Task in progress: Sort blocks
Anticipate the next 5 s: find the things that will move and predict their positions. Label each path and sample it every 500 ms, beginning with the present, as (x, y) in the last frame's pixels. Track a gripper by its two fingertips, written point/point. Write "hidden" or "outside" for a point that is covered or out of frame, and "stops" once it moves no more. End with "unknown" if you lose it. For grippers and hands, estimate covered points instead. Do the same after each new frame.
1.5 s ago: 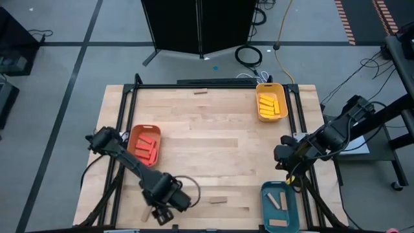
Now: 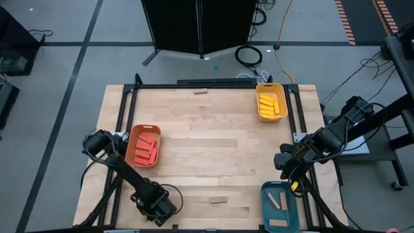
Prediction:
plain wooden block: (146, 214) (187, 201) (228, 189) (261, 180) (267, 185) (272, 190) (276, 194) stops
robot's left gripper: (144, 215)/(148, 219) (175, 204)/(177, 206) (231, 170)/(232, 173) (267, 184)/(268, 187) (272, 188)/(273, 191) (272, 185)/(273, 192) (262, 165)/(263, 173) (220, 108)/(220, 116) (199, 86)/(200, 93) (199, 88)/(199, 95) (198, 89)/(198, 95)
robot's right gripper: (282, 179)/(282, 179) (282, 179)/(282, 179) (280, 181)/(280, 180) (277, 177)/(277, 177) (275, 175)/(275, 175) (275, 175)/(275, 175) (278, 172)/(278, 172) (275, 164)/(275, 164) (267, 143)/(267, 143) (265, 137)/(265, 137) (265, 137)/(265, 137)

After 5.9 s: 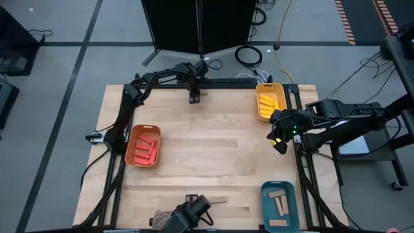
plain wooden block: (201, 93) (221, 115) (250, 154) (273, 184) (273, 192) (274, 192) (269, 209) stops
robot's left gripper: (197, 94)/(197, 97) (213, 102)/(213, 105) (240, 159)/(238, 162) (271, 183)/(270, 187) (271, 194)/(270, 198) (271, 194)/(271, 199) (270, 193)/(269, 200) (237, 184)/(235, 192) (217, 189)/(217, 197) (217, 194)/(218, 202) (216, 197)/(217, 205)
robot's right gripper: (267, 138)/(267, 138) (268, 140)/(268, 140) (273, 144)/(273, 144) (277, 154)/(277, 154) (277, 154)/(277, 154) (275, 156)/(275, 156) (276, 159)/(276, 159) (276, 159)/(276, 159) (277, 163)/(277, 163) stops

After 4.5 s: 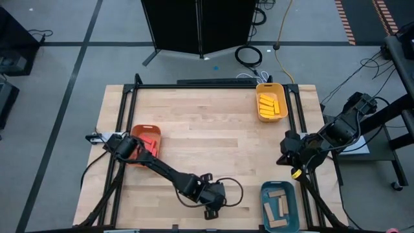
plain wooden block: (218, 200) (218, 200) (218, 199) (236, 182) (258, 184) (268, 191) (271, 199) stops
robot's left gripper: (217, 194)/(218, 202) (216, 197)/(217, 205) (215, 197)/(216, 201) (230, 179)/(230, 183) (260, 174)/(259, 178) (272, 193)/(269, 197) (276, 199)/(272, 204) (277, 196)/(271, 205) (263, 183)/(258, 192) (233, 160)/(231, 169) (208, 118)/(205, 128)
robot's right gripper: (277, 164)/(277, 164) (279, 163)/(279, 163) (279, 162)/(279, 162) (279, 162)/(279, 162) (279, 162)/(279, 162) (275, 157)/(275, 157) (274, 157)/(274, 157) (275, 158)/(275, 158) (278, 156)/(278, 156) (286, 138)/(286, 138) (268, 138)/(268, 138)

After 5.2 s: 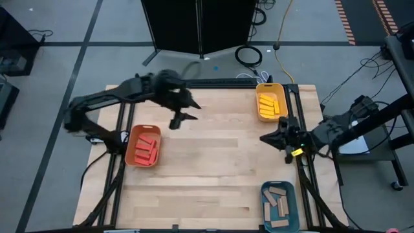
robot's left gripper: (200, 110)/(198, 119) (181, 104)/(181, 113) (167, 98)/(168, 105) (165, 102)/(166, 108) (157, 109)/(158, 113) (150, 103)/(153, 108) (154, 105)/(158, 110) stops
robot's right gripper: (261, 139)/(261, 139) (250, 127)/(250, 127) (261, 117)/(261, 117) (259, 124)/(259, 124) (259, 129)/(259, 129) stops

